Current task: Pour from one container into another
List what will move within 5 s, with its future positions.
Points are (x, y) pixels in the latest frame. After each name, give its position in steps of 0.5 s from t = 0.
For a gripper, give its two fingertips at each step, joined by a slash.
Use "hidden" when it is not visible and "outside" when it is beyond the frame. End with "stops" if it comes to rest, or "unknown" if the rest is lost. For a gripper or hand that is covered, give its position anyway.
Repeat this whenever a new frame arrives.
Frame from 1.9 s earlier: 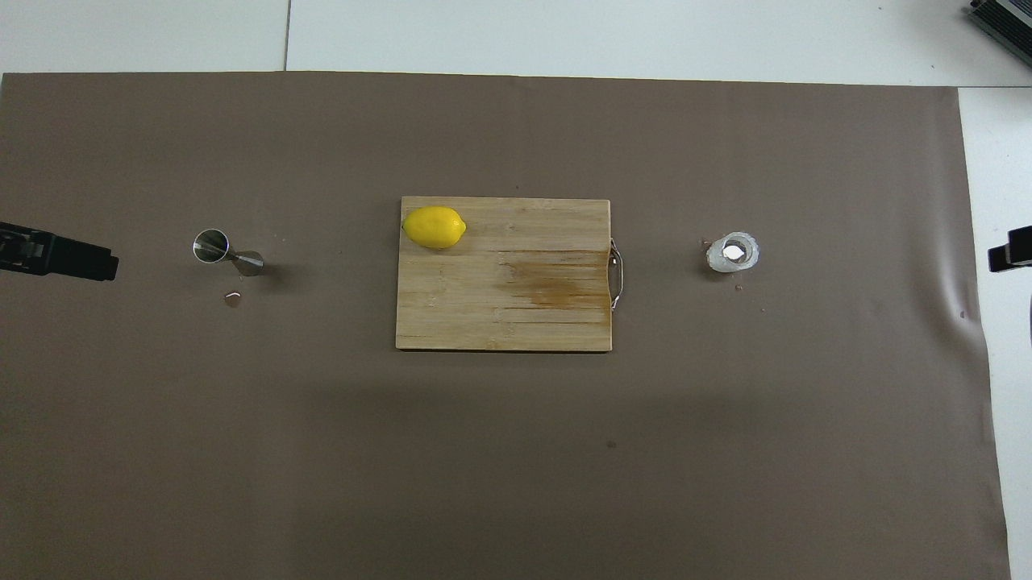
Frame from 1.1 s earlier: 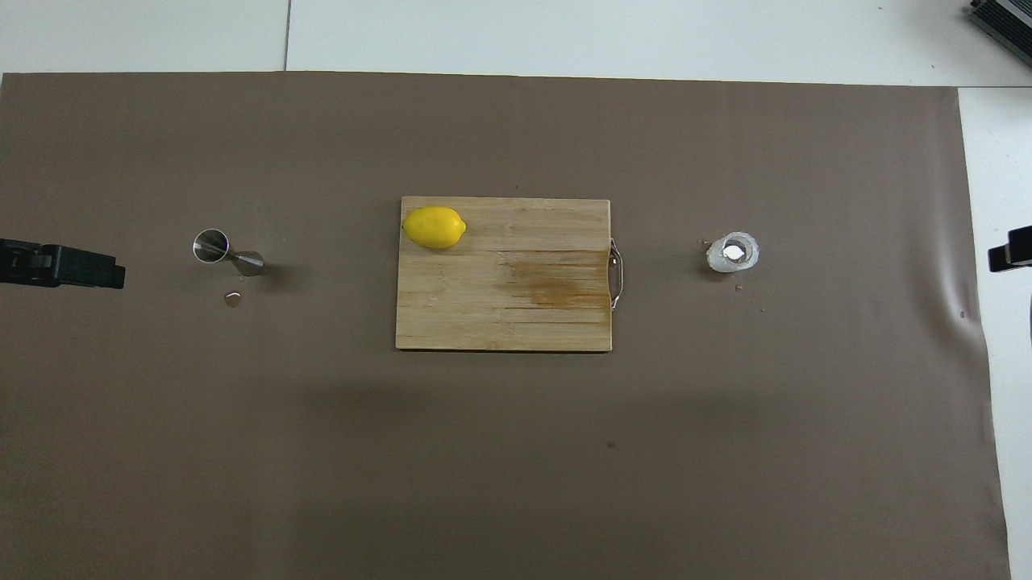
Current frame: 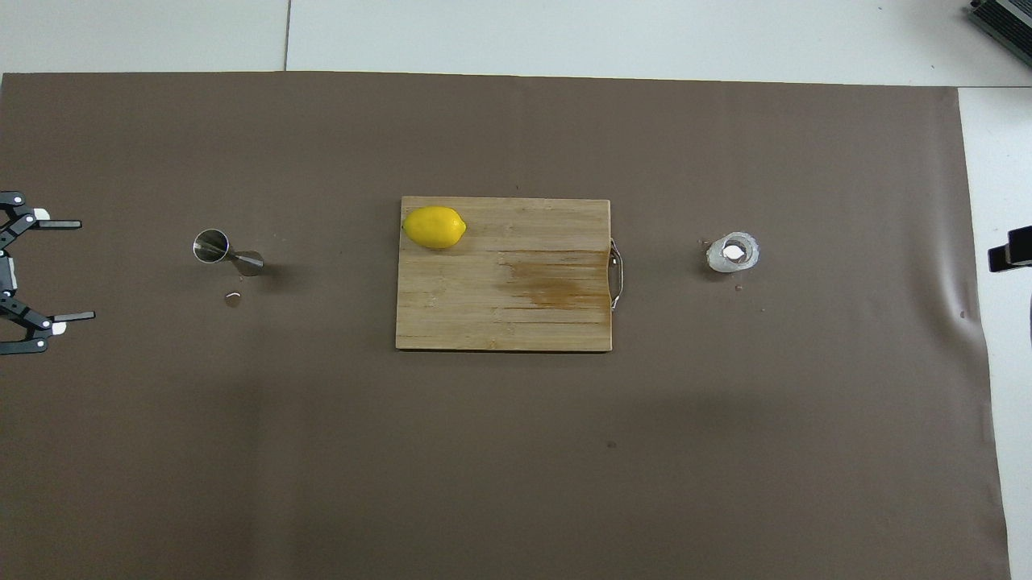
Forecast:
robot's left gripper: (71, 226)/(84, 310) (100, 231)/(140, 291) (137, 254)/(185, 295) (157, 258)/(209, 283) (173, 242)/(224, 265) (182, 234)/(234, 257) (190, 232)/(242, 258) (194, 234)/(240, 257) stops

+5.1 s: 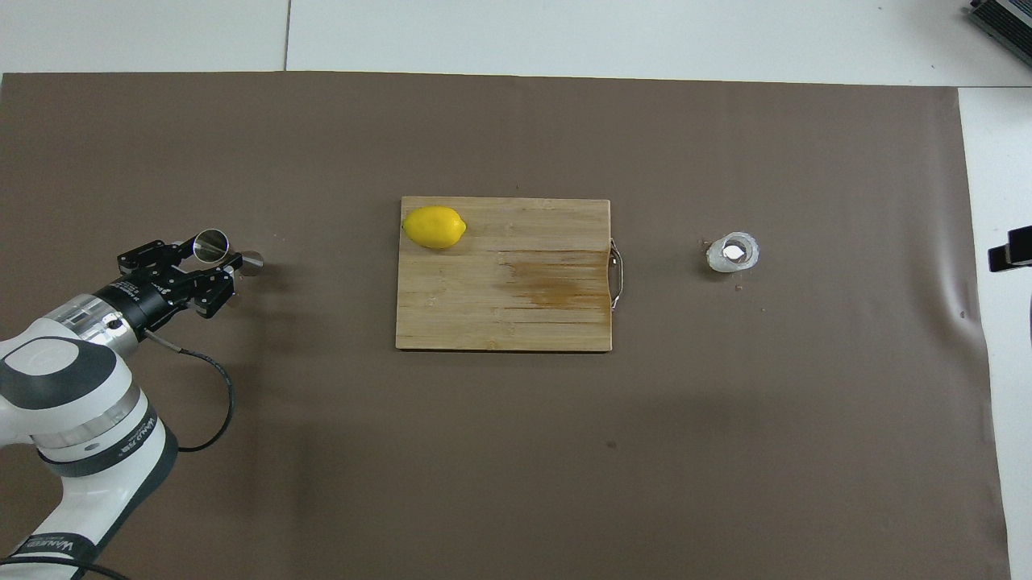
steel jigger: (227, 253) (227, 253) (227, 253) (228, 247) (230, 233) (266, 212) (358, 195) (440, 211) (502, 244) (539, 268) (547, 275)
robot's left gripper: (200, 238)/(235, 255) (199, 235)/(234, 253) (202, 235)/(235, 252) (204, 236)/(232, 250) (204, 233)/(232, 247) (240, 183)/(269, 202) (344, 173)/(375, 194) (428, 186)/(459, 207) (495, 220)/(523, 241) (537, 254)/(562, 277) (539, 257)/(563, 280)

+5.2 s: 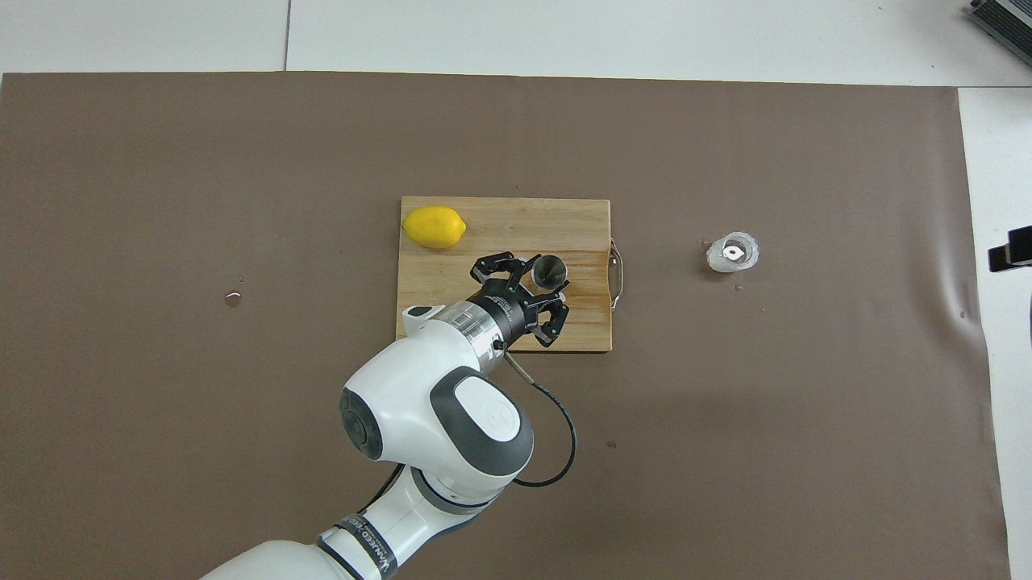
robot's left gripper: (539, 257)/(563, 279) (538, 256)/(563, 279) (527, 249)/(567, 286) (528, 224)/(577, 271) (499, 174)/(538, 234) (465, 187)/(476, 257) (398, 199)/(382, 264) (331, 192)/(286, 243) (273, 221)/(205, 243) (210, 239)/(130, 251) (136, 248)/(49, 256)
robot's right gripper: outside/(1000, 260) outside/(1000, 260) outside/(1000, 260) outside/(998, 271) outside/(986, 283) (915, 230)/(893, 292) (832, 223)/(824, 280) (767, 226)/(763, 279) (745, 224)/(743, 277) (733, 222)/(731, 275) (720, 227)/(718, 276)

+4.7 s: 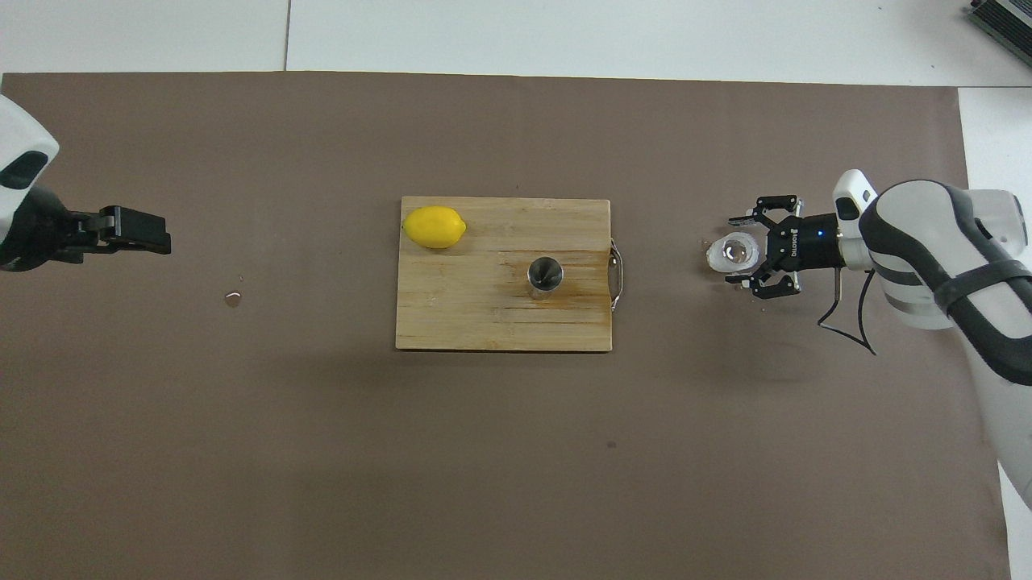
small clear glass: (732, 253) (732, 252) (729, 242) (691, 225) (635, 237) (588, 246) hidden hidden hidden hidden hidden
robot's left gripper: (162, 242)/(80, 252) (133, 248)/(45, 256) (121, 252)/(33, 258) (142, 257)/(53, 259) (127, 276)/(37, 279) stops
robot's right gripper: (730, 224)/(727, 276) (716, 235)/(715, 270) (715, 230)/(713, 257) (676, 215)/(670, 245) (629, 228)/(620, 259) (594, 234)/(583, 267) (587, 238)/(578, 271) (587, 238)/(579, 271) (580, 242)/(573, 275) (576, 245)/(571, 278) (573, 247)/(568, 280)

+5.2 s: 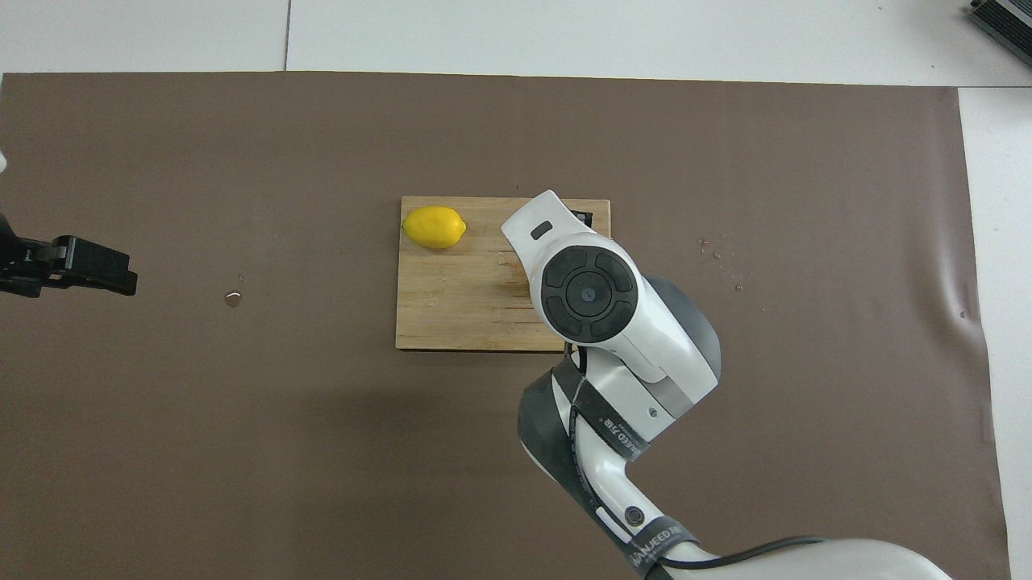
small clear glass: hidden hidden hidden hidden (597, 228) (657, 191) (726, 179) (767, 188) (760, 219) (747, 245) (739, 257)
robot's right gripper: (573, 247)/(568, 280) (573, 246)/(568, 279) (575, 239)/(567, 271) (577, 236)/(565, 268) (602, 216)/(584, 245) (655, 183)/(632, 207) (723, 174)/(699, 192) (767, 178)/(743, 194) (754, 210)/(733, 229) (738, 233)/(722, 256) (731, 232)/(709, 267)

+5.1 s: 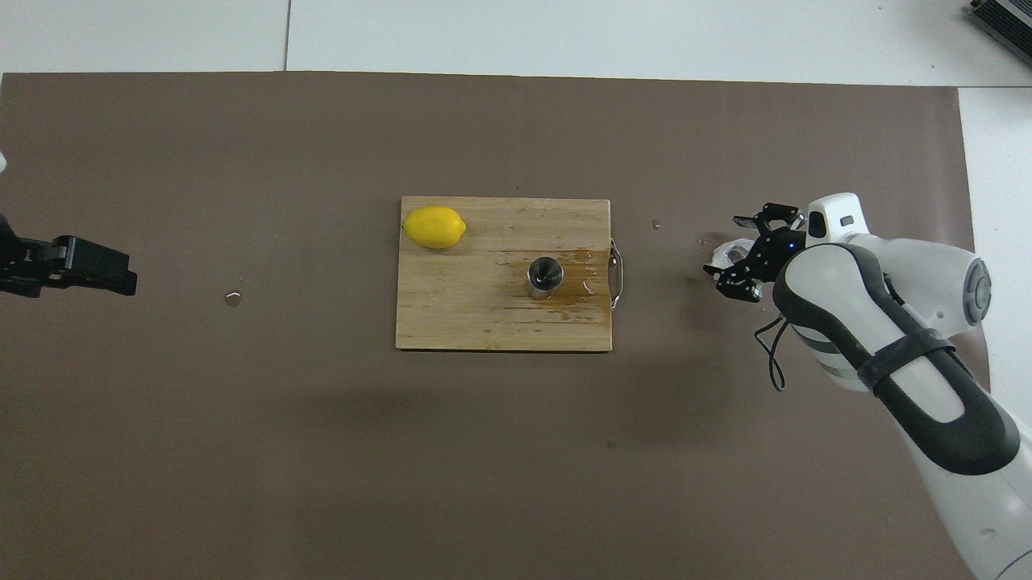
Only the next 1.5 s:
robot's right gripper: (734, 222)/(708, 266) (742, 218)/(713, 268) (790, 235)/(746, 278) (860, 269)/(795, 285)

